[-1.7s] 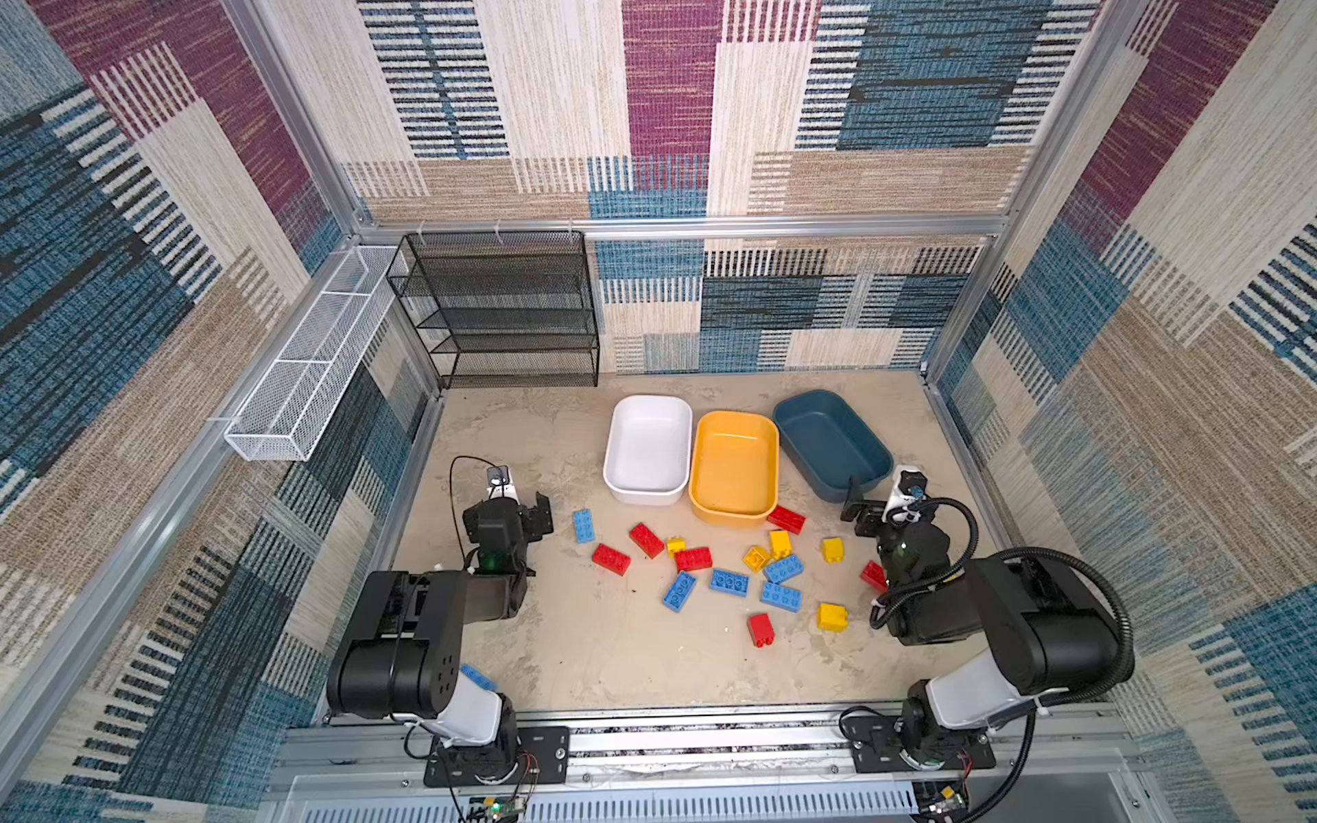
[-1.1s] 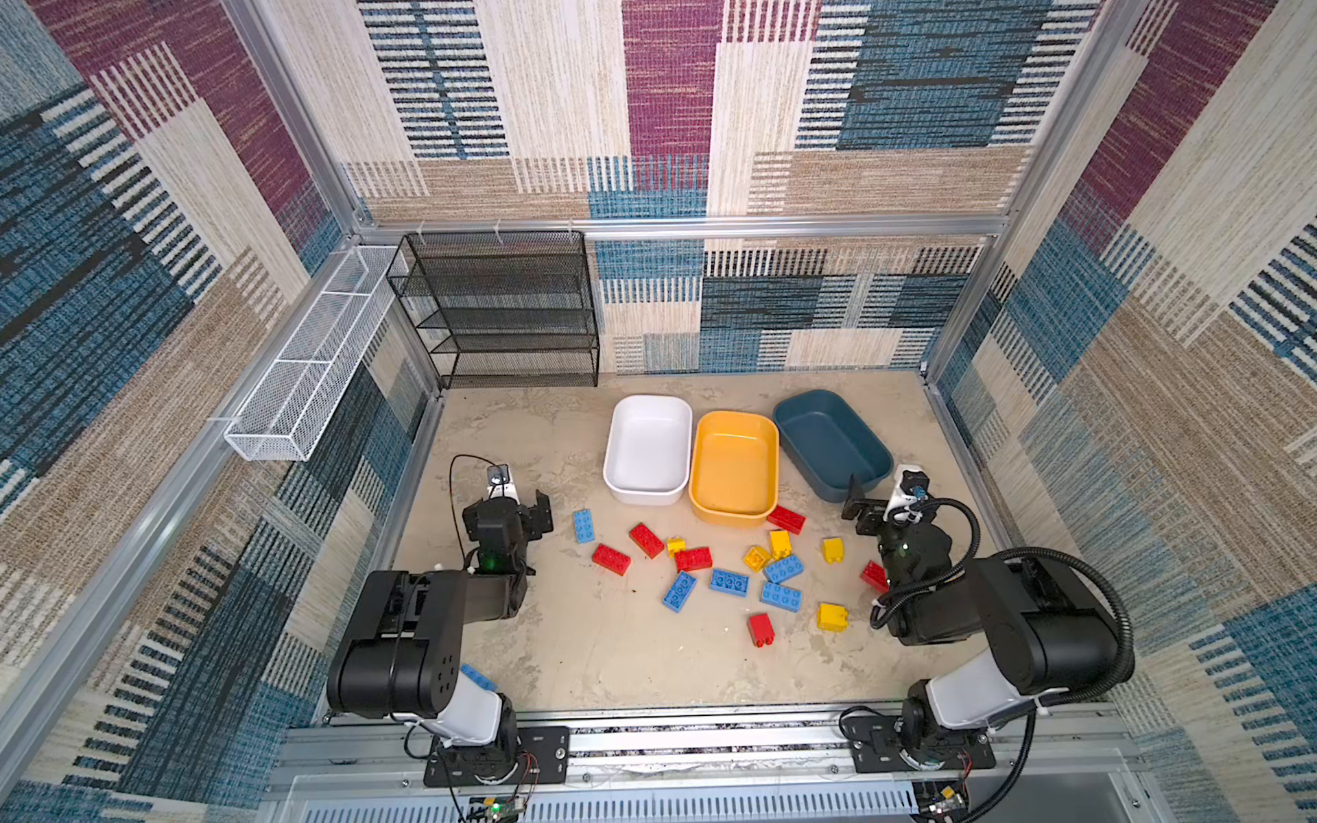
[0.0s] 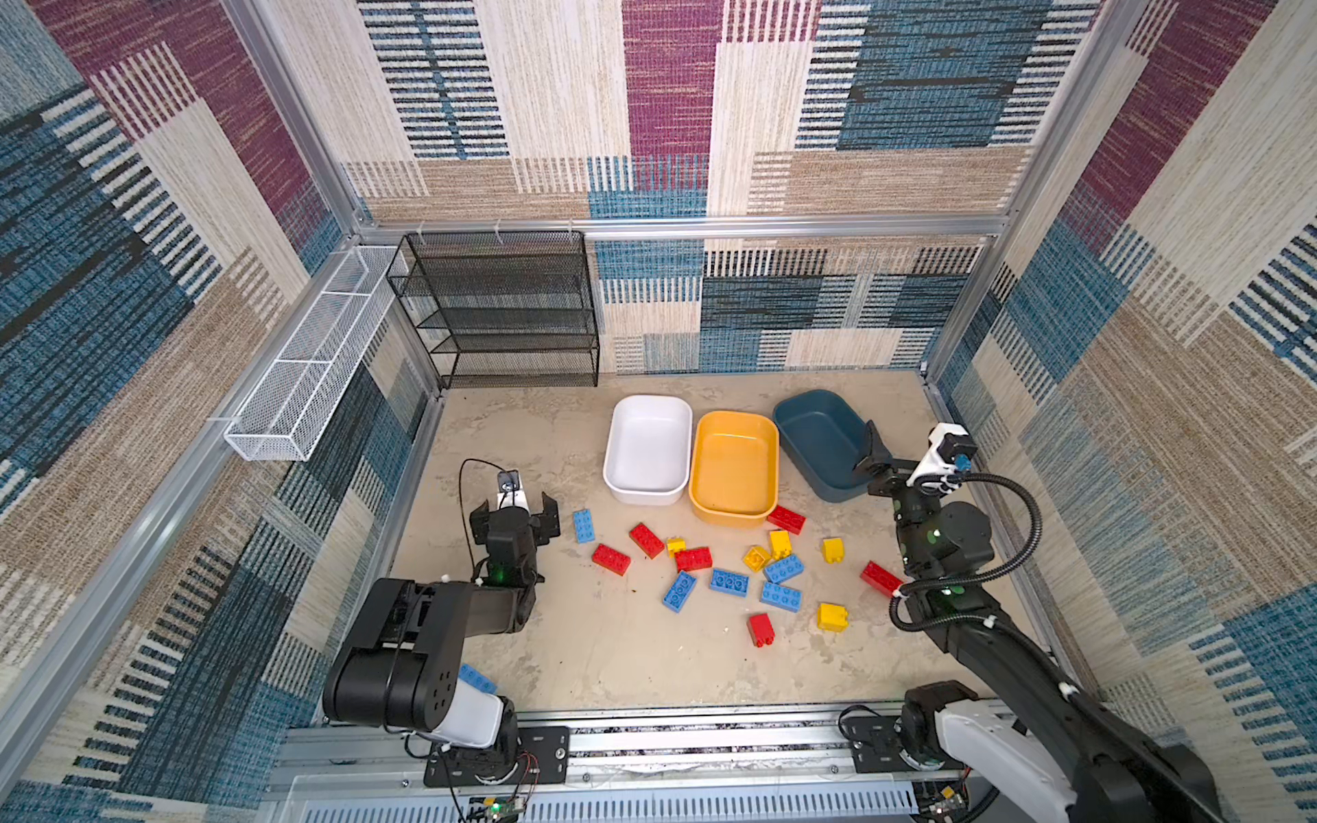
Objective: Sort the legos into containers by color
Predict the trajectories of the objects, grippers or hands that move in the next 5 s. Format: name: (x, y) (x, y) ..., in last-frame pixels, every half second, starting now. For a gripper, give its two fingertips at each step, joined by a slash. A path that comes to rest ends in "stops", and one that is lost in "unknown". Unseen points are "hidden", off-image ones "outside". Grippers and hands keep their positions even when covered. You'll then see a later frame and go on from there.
red long lego brick: (646, 539) (646, 539) (646, 539) hidden hidden hidden hidden (636, 441) (647, 471) stops
left gripper: (547, 494)/(486, 502) (543, 473)/(508, 486) (544, 503)/(520, 516) (547, 535)/(523, 546) (551, 541)/(524, 551) (553, 541)/(526, 553) (555, 541)/(528, 553) (557, 541)/(531, 553) (569, 540)/(542, 548) (605, 540)/(579, 544) (633, 548)/(611, 550)
right gripper: (870, 424)/(920, 442) (747, 516)/(786, 511) (669, 556)/(696, 538) (638, 544)/(660, 528) (630, 540)/(652, 527) (635, 536)/(652, 525) (631, 487)/(647, 475) (627, 438)/(645, 424) (637, 433)/(657, 416) (693, 463)/(726, 456) (731, 494)/(774, 480)

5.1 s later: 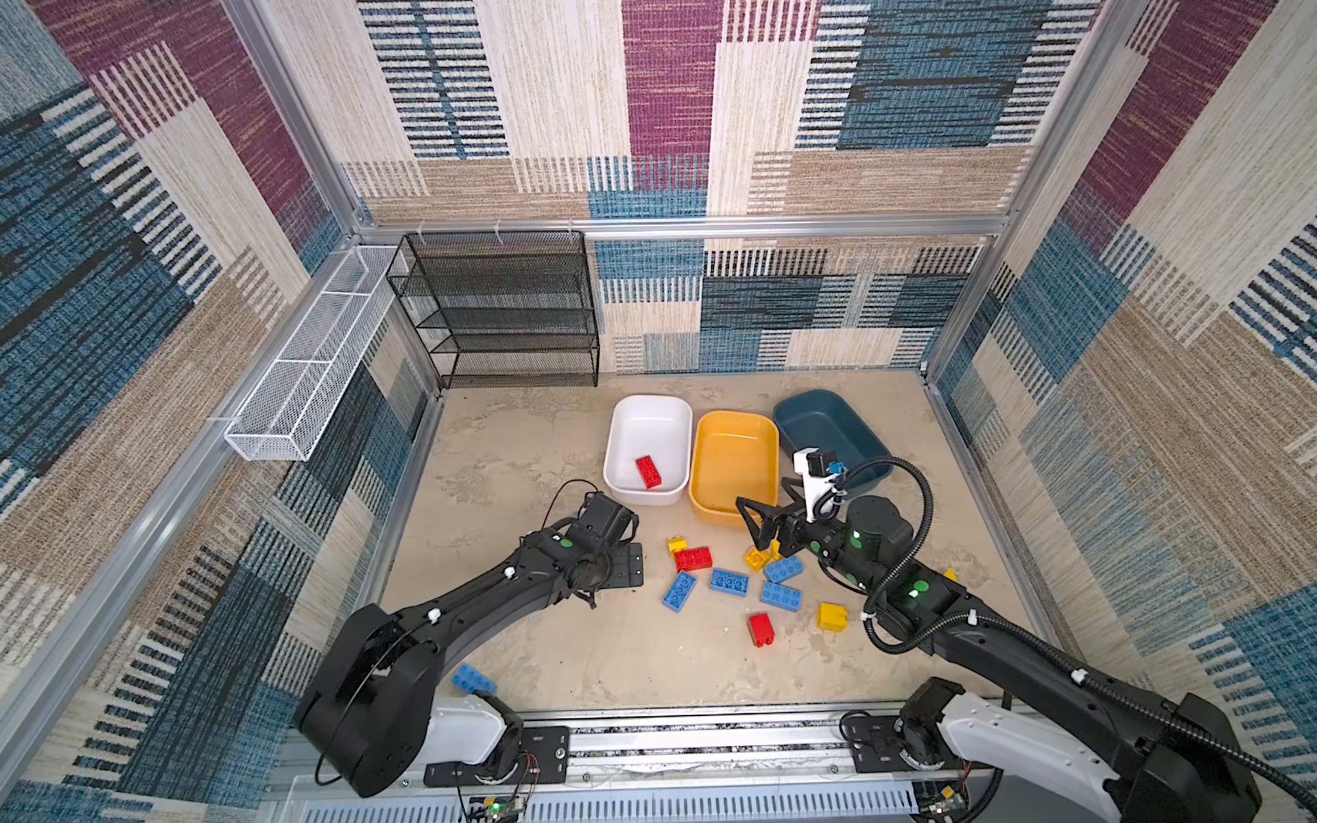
left gripper: (638, 549)/(617, 551) (654, 540)/(632, 543) (660, 543)/(638, 544) (655, 550)/(636, 546) (656, 523)/(639, 520) (658, 496)/(642, 493) (663, 457)/(647, 455) (671, 432)/(647, 431) (640, 458)/(617, 463) (606, 503)/(581, 513) (581, 542)/(554, 556)
right gripper: (737, 500)/(782, 484) (739, 499)/(785, 481) (739, 499)/(785, 481) (737, 502)/(782, 485) (738, 510)/(780, 494) (738, 518)/(779, 503) (740, 536)/(778, 522) (736, 561)/(770, 549) (707, 576)/(733, 558) (685, 573)/(705, 553) (672, 567)/(685, 547)

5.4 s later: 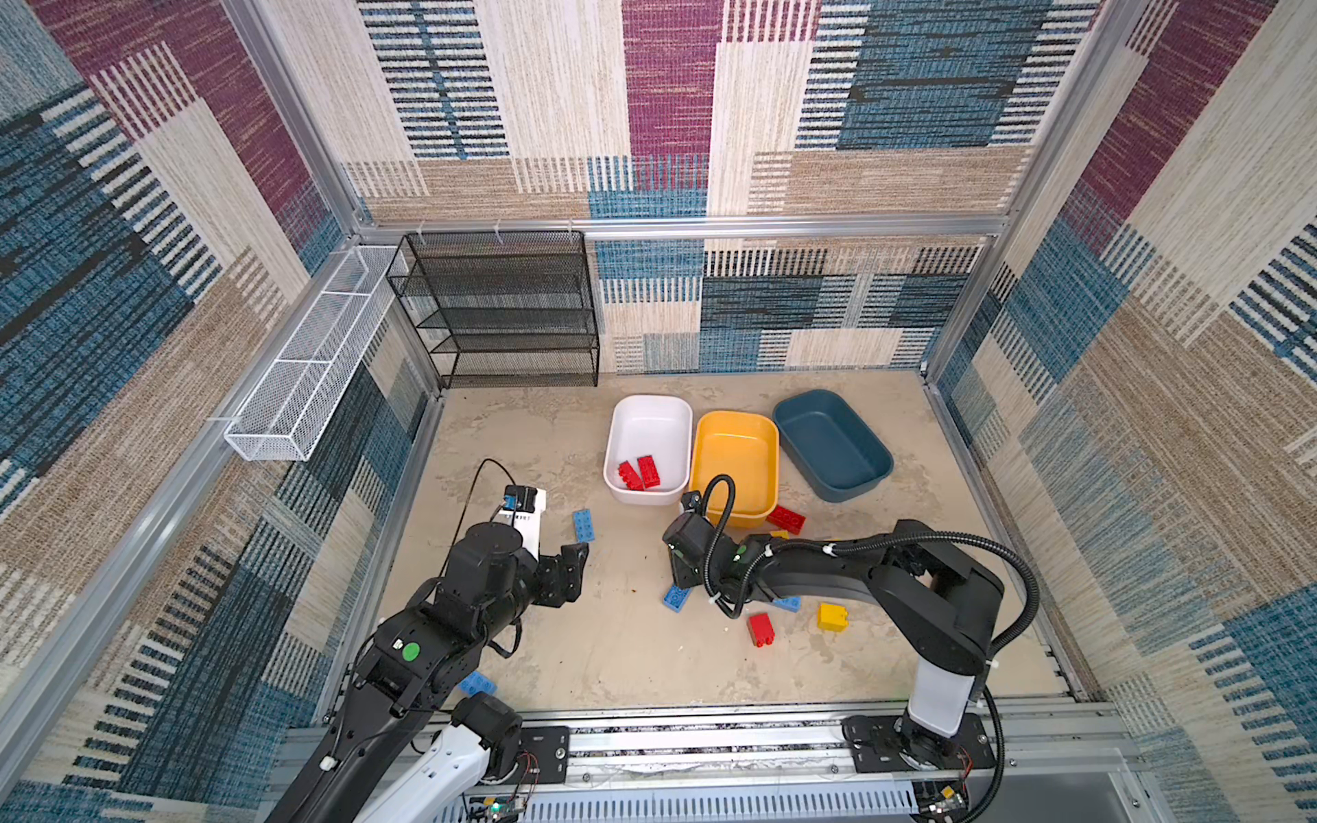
red short lego brick: (761, 630) (761, 630) (761, 630) (761, 630) (761, 630) (759, 622) (747, 584) (736, 545) (726, 514) hidden (652, 465)
left gripper: (582, 545)/(556, 558) (580, 546)/(554, 559) (582, 548)/(557, 560) (610, 558)/(584, 563) (687, 594)/(658, 586) (758, 634)/(735, 616) (749, 593)/(729, 579) (741, 551)/(723, 542) (713, 495)/(697, 490) (666, 440)/(647, 438) (658, 422)/(636, 423)
right gripper: (675, 564)/(685, 545) (653, 504)/(664, 486) (635, 452)/(647, 434) (645, 430)/(664, 415) (708, 420)/(738, 414) (783, 449)/(816, 449) (789, 462)/(824, 462) (794, 475)/(831, 475) (798, 488)/(837, 488) (798, 496)/(834, 496) (802, 508)/(832, 503)

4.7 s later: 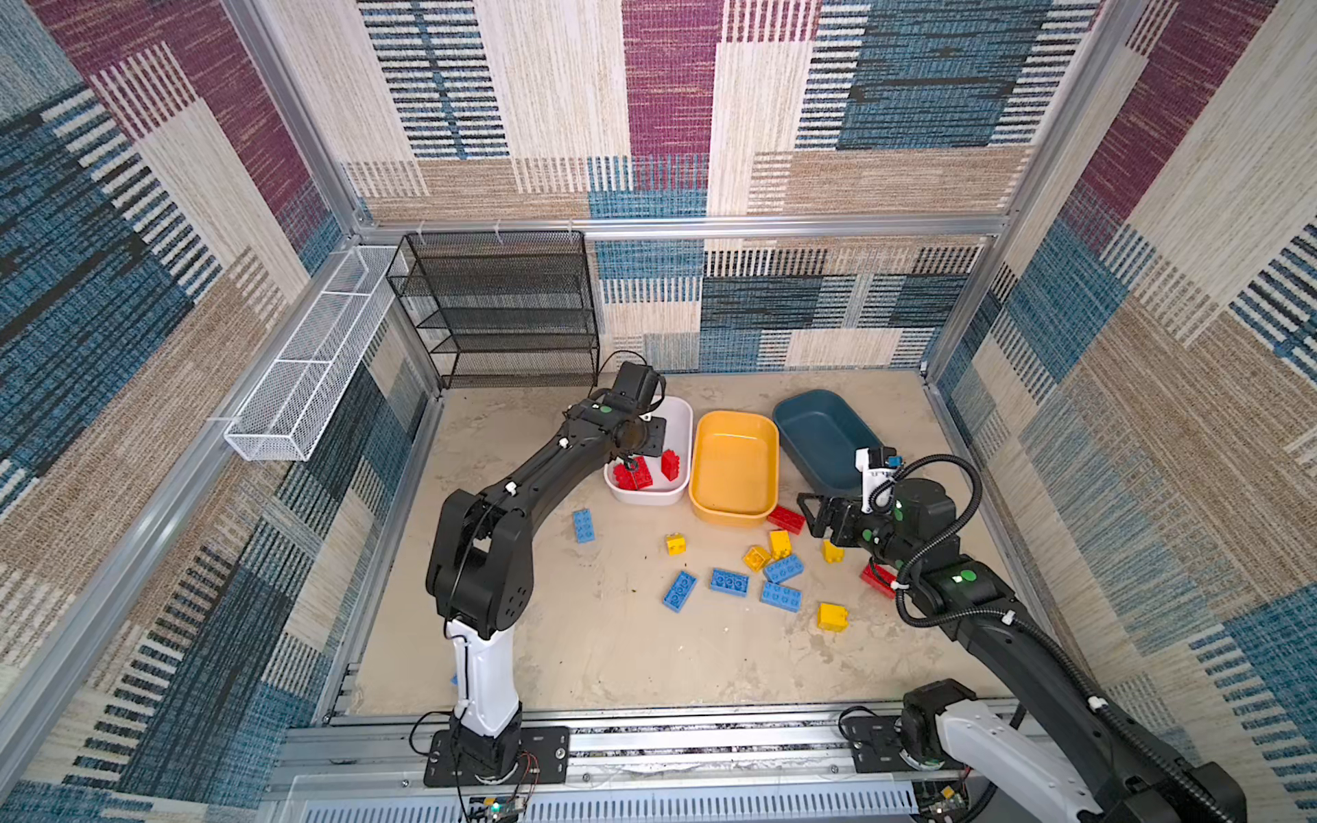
left gripper: (663, 434)/(642, 432) (654, 414)/(632, 418) (625, 483)/(598, 486) (606, 527)/(578, 529) (605, 531)/(576, 533) (604, 532)/(575, 536) (603, 533)/(574, 537) (603, 533)/(574, 537) (601, 535)/(574, 542) (611, 542)/(586, 547) (641, 553)/(616, 552)
right gripper: (798, 498)/(833, 498) (805, 514)/(831, 506) (802, 525)/(817, 507) (801, 530)/(809, 508) (800, 528)/(806, 505) (786, 526)/(792, 502) (775, 526)/(782, 502) (778, 529)/(782, 506) (753, 496)/(760, 477) (726, 464)/(737, 448) (705, 439)/(722, 425)

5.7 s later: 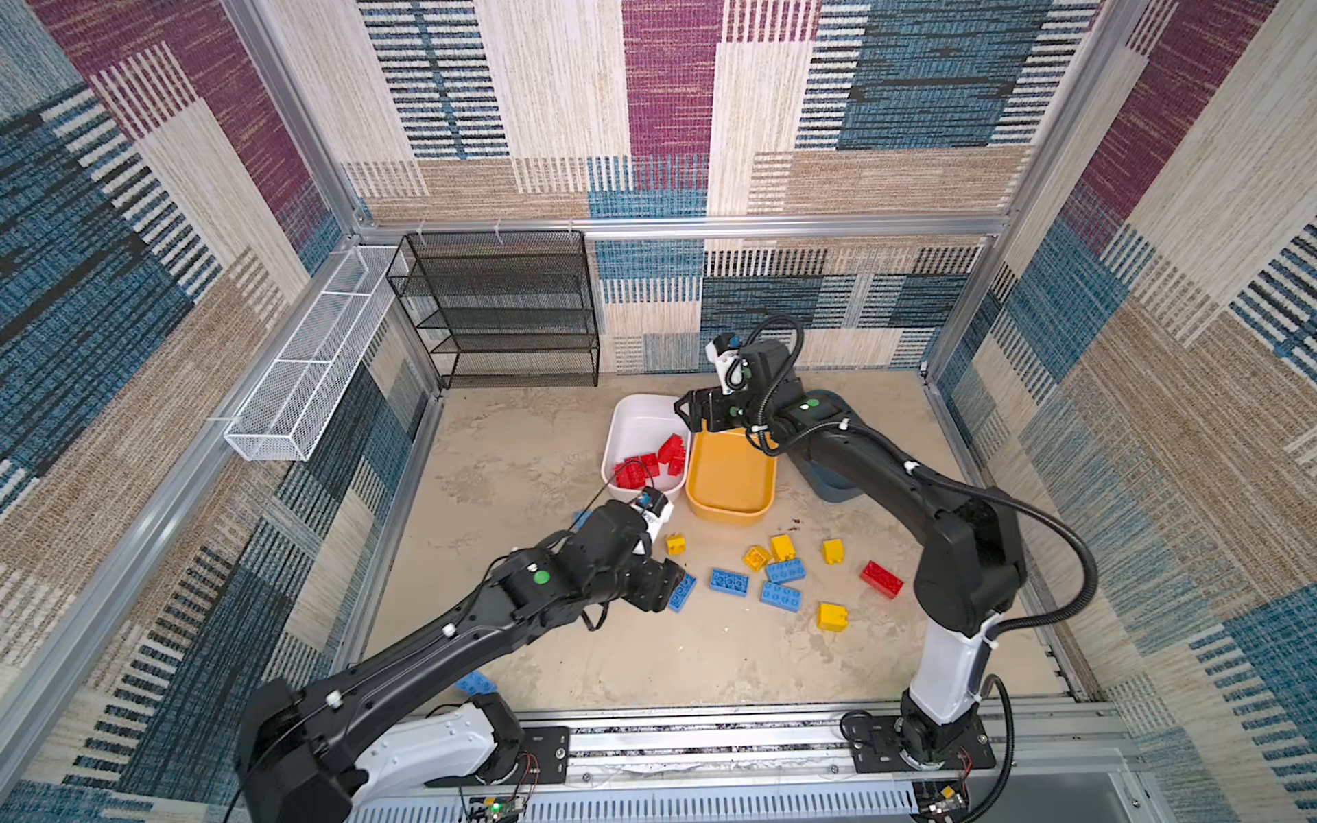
left gripper: (683, 570)/(658, 560) (826, 595)/(804, 576) (900, 610)/(881, 585) (915, 611)/(897, 586) (903, 600)/(886, 578) (879, 584)/(864, 564) (891, 597)/(868, 576) (891, 588)/(870, 568) (888, 582)/(868, 562) (884, 576)/(865, 556) (880, 573)/(864, 552)
right gripper: (675, 405)/(702, 393) (737, 361)/(775, 359) (770, 347)/(821, 342) (776, 358)/(830, 347) (774, 371)/(828, 359) (772, 383)/(825, 370) (778, 383)/(829, 370) stops

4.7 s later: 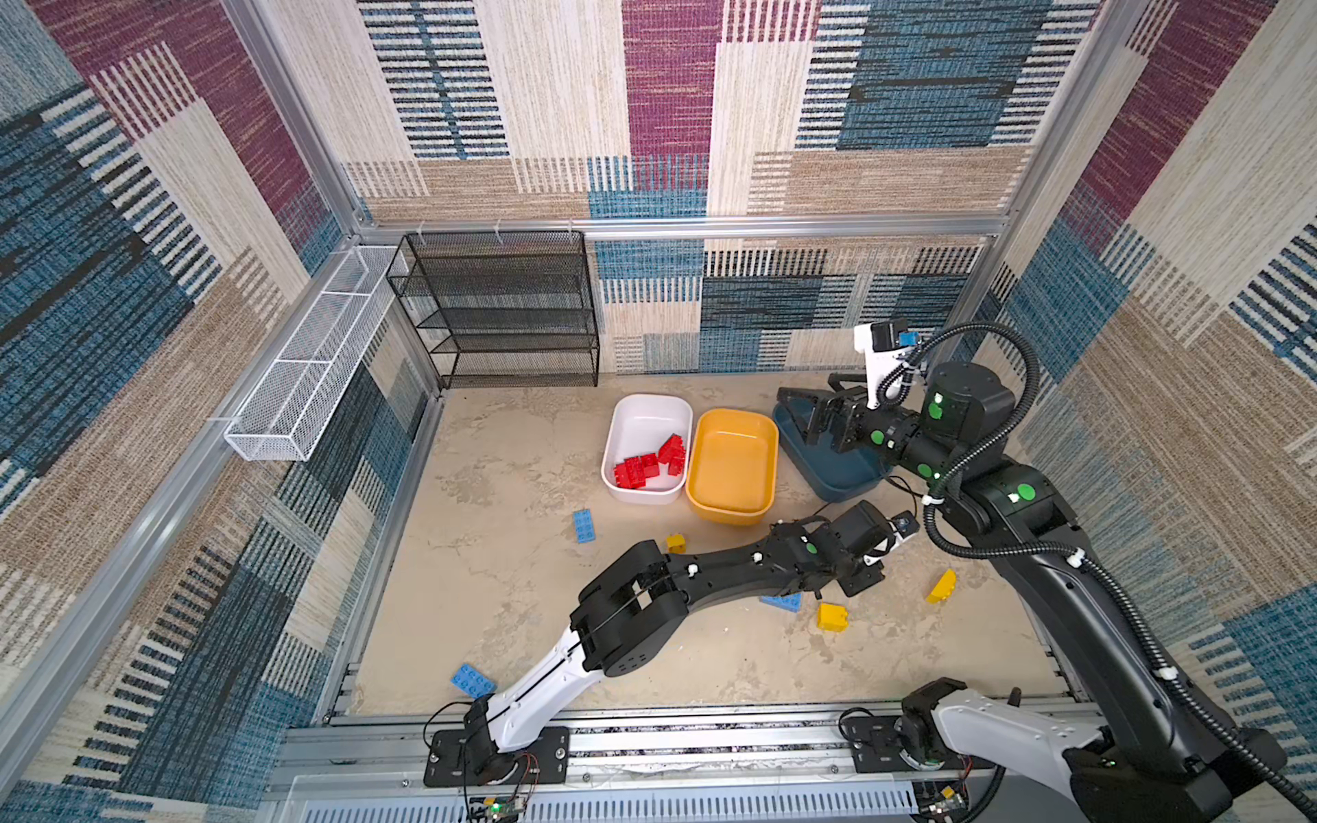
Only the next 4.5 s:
left gripper: (883, 574)/(864, 553) (878, 572)/(863, 551) (875, 569)/(863, 549) (881, 563)/(868, 546) (886, 557)/(874, 542) (877, 553)/(863, 539) (809, 538)/(795, 526) (704, 501)/(689, 494) (680, 466)/(663, 460) (677, 453)/(652, 452)
right gripper: (778, 391)/(829, 377) (778, 394)/(828, 380) (778, 397)/(828, 383) (781, 397)/(830, 383) (783, 399)/(831, 384) (784, 402)/(832, 386) (781, 411)/(826, 398) (771, 439)/(809, 434) (762, 470)/(799, 466) (763, 473)/(800, 469)

